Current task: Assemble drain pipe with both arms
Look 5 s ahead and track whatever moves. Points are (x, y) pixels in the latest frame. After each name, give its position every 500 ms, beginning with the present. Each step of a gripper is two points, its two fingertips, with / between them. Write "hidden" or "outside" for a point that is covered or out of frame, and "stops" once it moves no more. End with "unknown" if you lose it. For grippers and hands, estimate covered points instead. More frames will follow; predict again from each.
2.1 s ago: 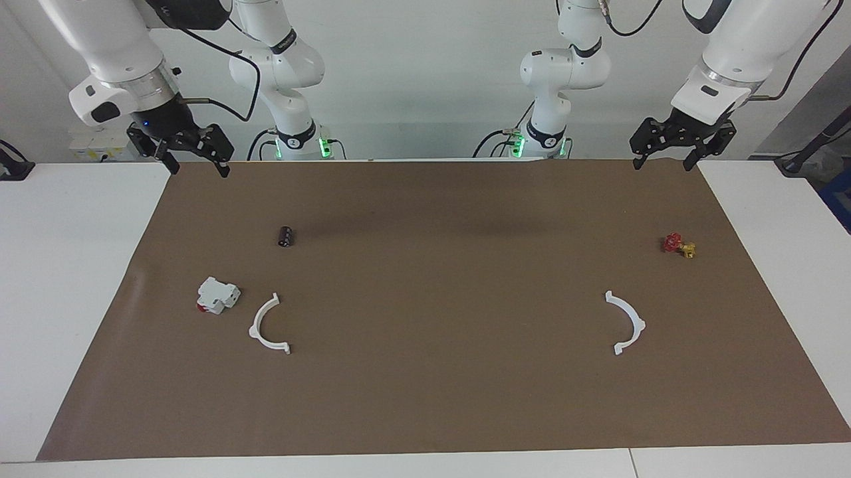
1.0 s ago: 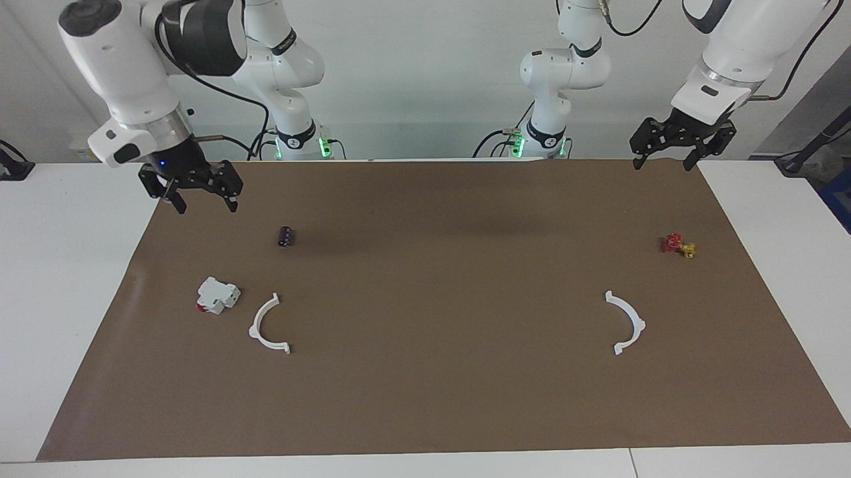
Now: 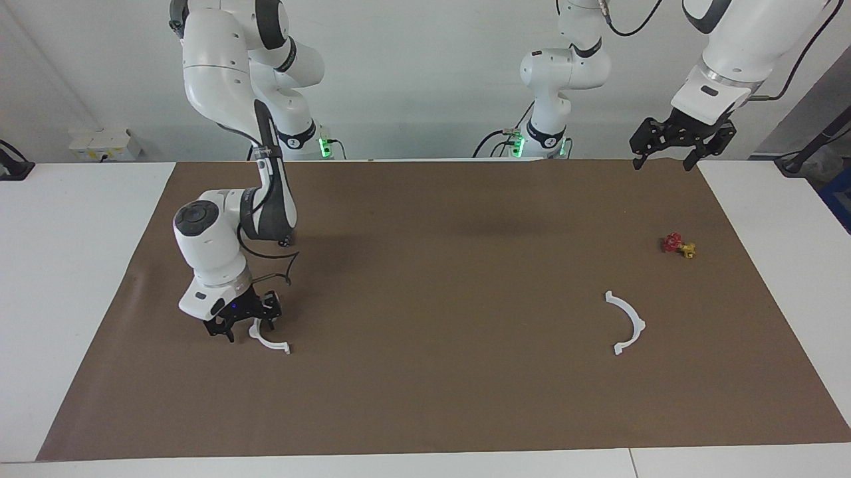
white half-ring pipe clamp: (266, 325) (266, 326) (274, 324) (320, 309) (399, 291) (418, 292) stops
robot's right gripper: (234, 339)/(270, 328) (239, 339)/(267, 330) (252, 338)/(261, 335) (306, 314)/(315, 311) (388, 293)/(396, 292) (400, 295)/(408, 294) (403, 293)/(411, 292) (402, 292)/(410, 290) (401, 291)/(410, 290) (400, 291)/(410, 290) (387, 289)/(423, 284)

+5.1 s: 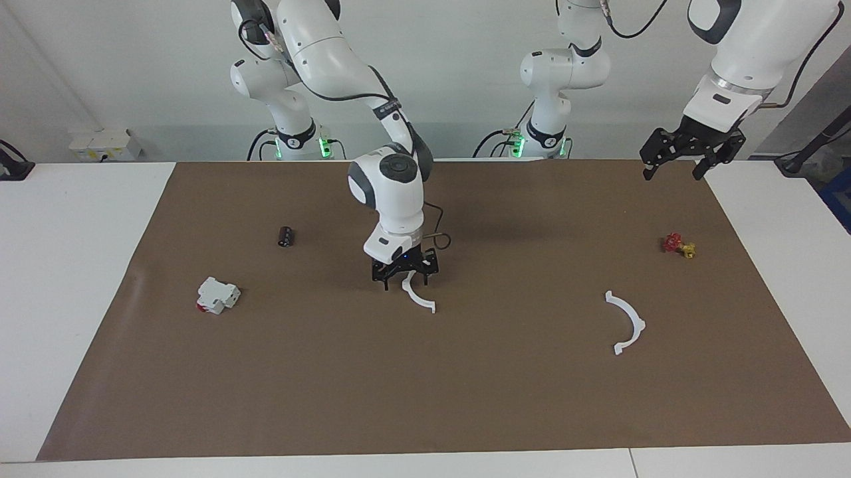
white half-ring pipe clamp: (628, 321) (628, 321) (628, 321) (628, 321) (628, 321) (628, 321) (628, 321) (625, 324) (602, 330) (562, 329) (495, 309)
robot's left gripper: (653, 182)/(699, 181) (648, 225)/(691, 224) (641, 277)/(682, 275) (637, 312)/(675, 308) (639, 333)/(674, 330) (632, 333)/(664, 331) (626, 332)/(661, 330) (638, 334)/(647, 333) (618, 338)/(626, 338) (573, 339)/(581, 341) (501, 319)/(509, 322)
robot's right gripper: (384, 286)/(421, 282) (317, 276)/(358, 279) (234, 235)/(280, 240) (169, 173)/(218, 178) (175, 177)/(223, 181) stops

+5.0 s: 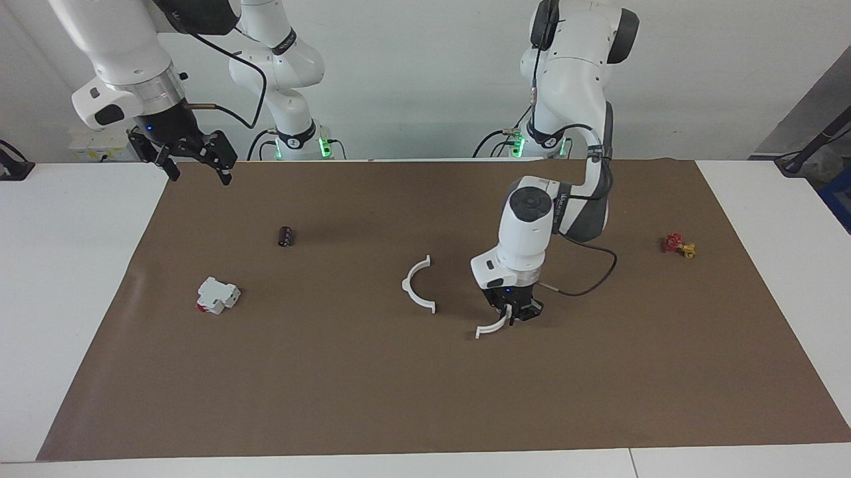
white half-ring pipe clamp: (495, 309) (465, 290) (453, 285) (451, 284) stops
robot's left gripper: (501, 319)/(509, 322) (475, 301)/(482, 304) (461, 292)/(468, 294) (461, 292)/(468, 294) (460, 293)/(467, 295) (460, 293)/(467, 295) (460, 293)/(467, 295) (458, 294)/(465, 296) (454, 292)/(462, 294) stops

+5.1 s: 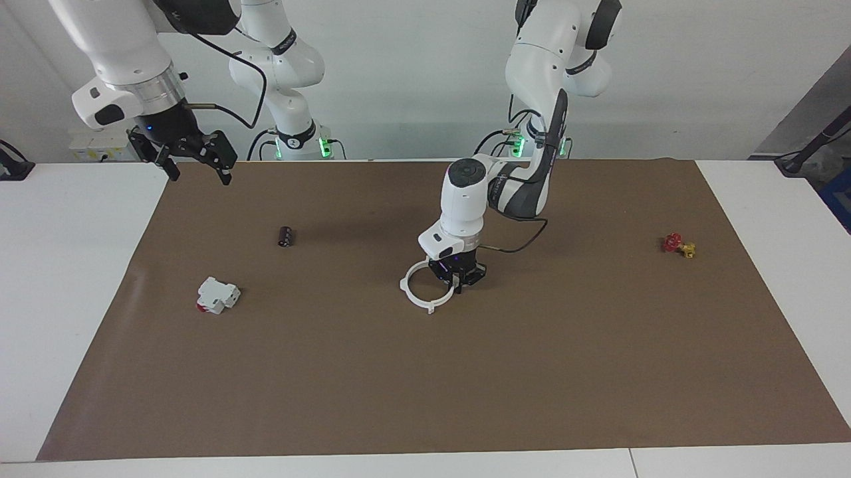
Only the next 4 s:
robot's left gripper: (451, 291)/(458, 292) (450, 291)/(458, 292) (449, 292)/(457, 293) (449, 292)/(456, 294) (436, 288)/(468, 294) (443, 280)/(479, 286) (500, 255)/(539, 253) (580, 247)/(620, 243) (638, 212)/(680, 211)

